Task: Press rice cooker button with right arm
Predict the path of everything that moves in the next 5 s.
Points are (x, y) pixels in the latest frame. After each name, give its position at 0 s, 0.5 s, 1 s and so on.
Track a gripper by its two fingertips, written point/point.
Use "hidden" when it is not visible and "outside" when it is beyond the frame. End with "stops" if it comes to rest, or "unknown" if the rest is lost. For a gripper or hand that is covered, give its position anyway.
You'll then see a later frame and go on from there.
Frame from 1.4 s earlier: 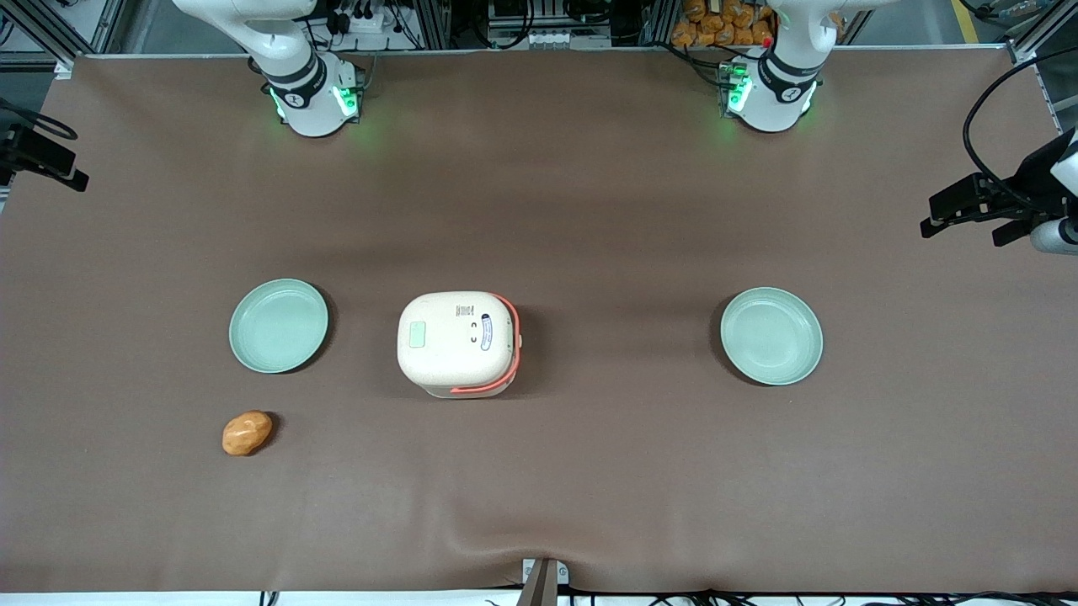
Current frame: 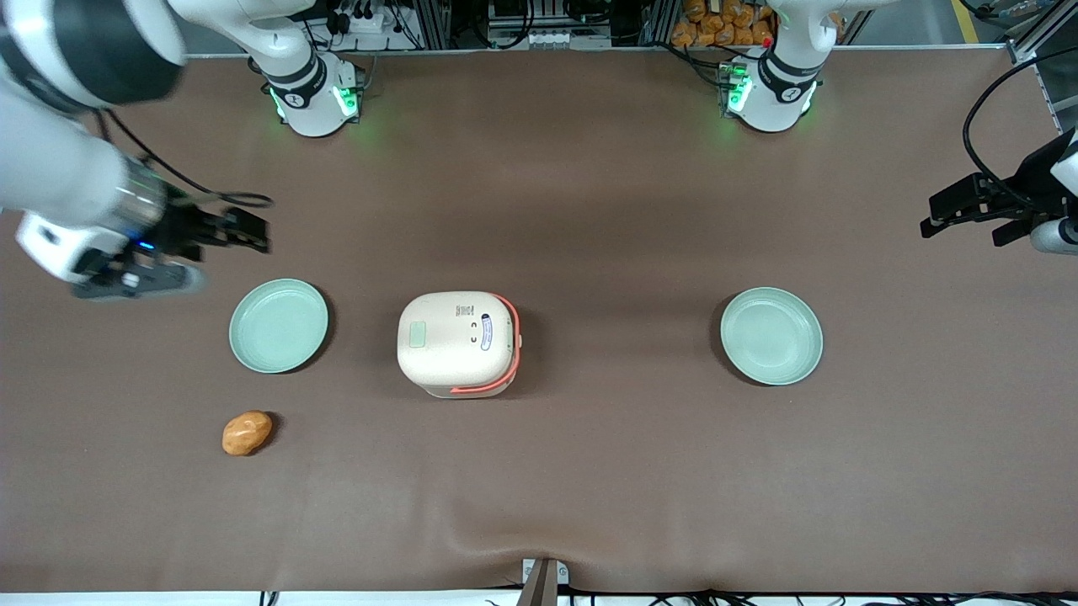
gripper: (205, 255)/(267, 247) (290, 280)/(346, 276) (377, 299)/(394, 298) (404, 314)/(404, 314) (416, 320)/(417, 320) (420, 328)/(421, 328) (421, 329)/(422, 329) (421, 330)/(422, 330) (421, 330)/(421, 330) (401, 306)/(401, 306) (319, 310)/(346, 312)

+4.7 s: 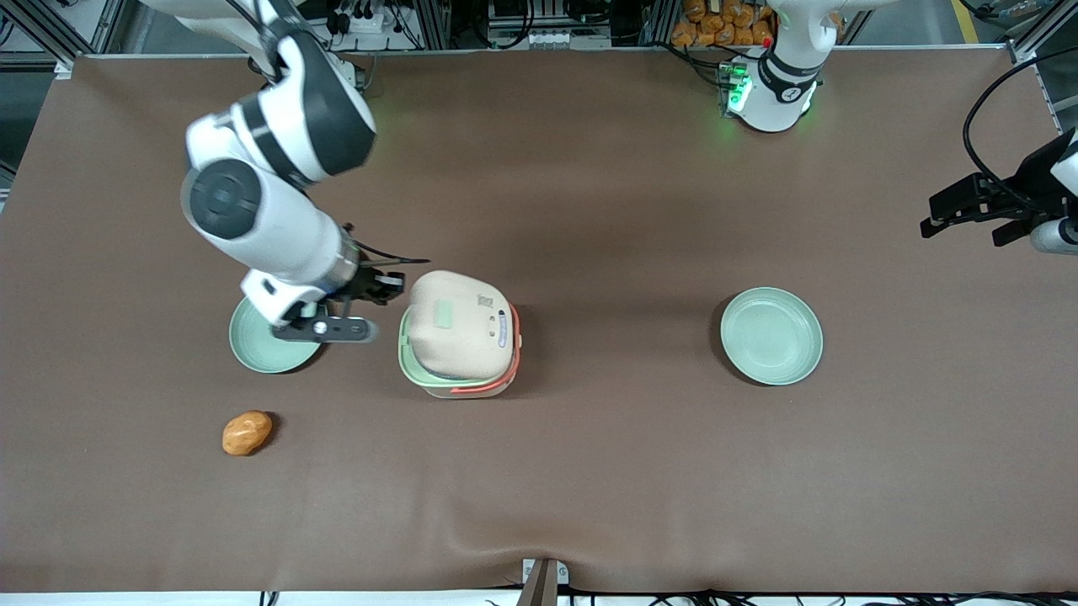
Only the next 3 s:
gripper: (382, 299)/(384, 299) (283, 313)/(325, 314) (177, 297)/(237, 295) (101, 259)/(165, 256) (62, 209)/(128, 209) (31, 180)/(102, 182) (25, 185)/(98, 187)

